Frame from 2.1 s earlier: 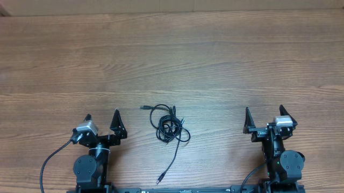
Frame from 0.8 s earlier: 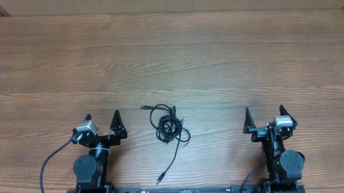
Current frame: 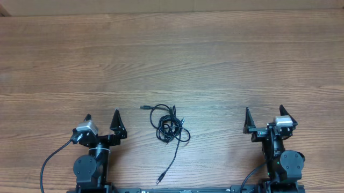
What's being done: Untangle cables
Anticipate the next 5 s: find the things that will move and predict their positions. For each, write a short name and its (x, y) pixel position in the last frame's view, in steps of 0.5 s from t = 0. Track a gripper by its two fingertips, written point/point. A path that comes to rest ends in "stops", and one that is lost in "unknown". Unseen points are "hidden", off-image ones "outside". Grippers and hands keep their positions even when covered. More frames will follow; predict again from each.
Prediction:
robot's left gripper: (91, 115)/(117, 110) (91, 115)/(117, 110) (91, 115)/(117, 111) (91, 115)/(117, 112) (84, 117)/(113, 113) (85, 111)/(114, 106) (88, 103)/(118, 99) (119, 107)/(147, 112) (137, 117)/(163, 121) (144, 118)/(169, 118) (149, 121)/(166, 121)

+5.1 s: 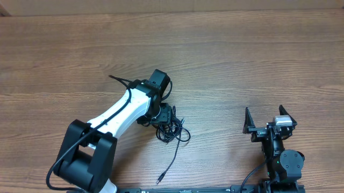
tangled black cable bundle: (169, 128) (170, 125) (171, 114) (175, 106) (181, 111) (181, 102) (180, 97) (184, 93) (205, 84) (224, 88) (237, 95)
robot's left gripper: (149, 121)/(166, 121) (156, 120)/(165, 120) (159, 107)/(160, 107) (160, 97)/(161, 97) (177, 107)/(177, 107) (172, 98)/(172, 98) (165, 99)/(165, 98) (171, 100)/(171, 100) (193, 88)/(193, 88) (215, 92)/(215, 92) (226, 105)/(226, 104)
robot's right gripper: (248, 108)/(278, 106) (248, 108)/(278, 106) (248, 108)/(278, 106) (248, 108)/(278, 106) (240, 111)/(269, 105) (230, 117)/(250, 109) (235, 112)/(255, 108) (229, 105)/(244, 101) (226, 113)/(237, 106) (230, 109)/(237, 106) (239, 104)/(239, 104)

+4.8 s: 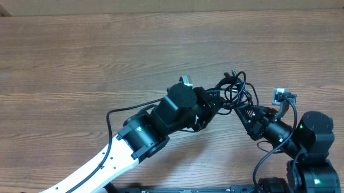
tangled black cable bundle: (235, 92) (238, 98) (238, 103) (229, 95) (224, 95) (223, 98) (223, 103) (225, 103) (225, 105) (215, 94) (201, 75)
robot's left gripper: (224, 101)/(224, 101) (226, 108)/(226, 108) (228, 110)/(228, 110) (214, 93)/(215, 93) (213, 93)/(213, 93) (210, 94)/(210, 94) (213, 97)/(213, 97) (219, 95)/(219, 95) (216, 95)/(216, 95) (211, 92)/(211, 92) (179, 74)/(179, 74)
robot's right gripper: (235, 105)/(237, 104) (243, 105)/(243, 105) (257, 109)/(261, 112) (245, 103)/(266, 113) (234, 107)/(255, 110) (239, 108)/(262, 113) (227, 111)/(247, 105) (220, 121)/(234, 109) (229, 109)/(249, 107) (230, 108)/(249, 107) (230, 100)/(243, 102)

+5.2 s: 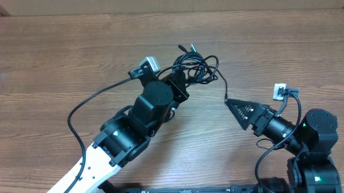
tangled black cable bundle: (196, 69) (218, 72) (231, 85) (235, 92) (233, 95) (228, 97) (223, 107) (221, 112) (221, 114) (220, 116) (195, 104)
robot's left gripper: (183, 73)/(183, 73) (204, 76)/(204, 76) (221, 90)/(222, 90) (225, 95)/(225, 95) (224, 92)/(224, 92) (204, 83)/(233, 85) (194, 84)/(215, 102) (198, 91)/(216, 113) (208, 103)/(214, 112) (210, 105)/(210, 105) (187, 85)/(187, 85)
robot's right gripper: (228, 101)/(237, 102) (228, 103)/(233, 105) (232, 103)/(234, 104) (236, 101)/(238, 102) (238, 100)/(238, 100) (233, 105)/(233, 105) (231, 111)/(231, 111) (227, 115)/(227, 115) (226, 118)/(226, 118) stops

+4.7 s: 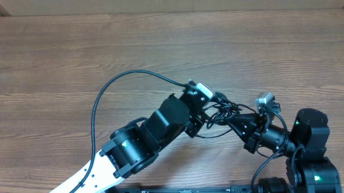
tangled black cable bundle: (221, 111) (178, 99) (199, 93) (212, 92) (222, 101) (230, 107) (232, 108) (210, 128) (193, 144) stops
robot's left gripper: (204, 98)/(204, 98) (182, 82)/(182, 83) (192, 81)/(192, 81) (201, 81)/(201, 81) (215, 92)/(215, 92) (228, 104)/(228, 104) (229, 104)/(229, 104) (202, 93)/(224, 110) (173, 92)/(201, 102) (158, 117)/(187, 125) (167, 140)/(193, 140)
robot's right gripper: (226, 118)/(226, 118) (227, 118)/(228, 118) (224, 121)/(234, 113) (221, 120)/(233, 107) (221, 117)/(230, 106) (221, 118)/(225, 112) (223, 115)/(223, 115) (224, 114)/(224, 114) (227, 111)/(227, 110) (223, 116)/(240, 115) (222, 114)/(239, 116)

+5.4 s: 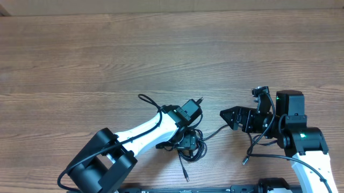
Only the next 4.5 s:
tangled black cable bundle: (193, 144) (191, 141) (198, 119) (205, 99) (207, 96) (209, 93) (207, 83) (206, 102) (213, 105) (209, 96)
robot's left gripper: (166, 146)/(189, 147) (177, 145)/(180, 145) (180, 123)/(180, 123) (192, 94)/(192, 94) (209, 97)/(209, 97) (204, 95)/(204, 95) (192, 82)/(192, 82) (192, 97)/(192, 97) (205, 99)/(205, 99) (193, 89)/(193, 89)
robot's right gripper: (222, 114)/(239, 115) (222, 113)/(239, 115) (220, 116)/(236, 116) (215, 123)/(226, 116) (218, 113)/(222, 106) (223, 110)/(223, 110) (224, 109)/(224, 109) (220, 112)/(228, 107) (222, 111)/(222, 111) (222, 111)/(222, 111)

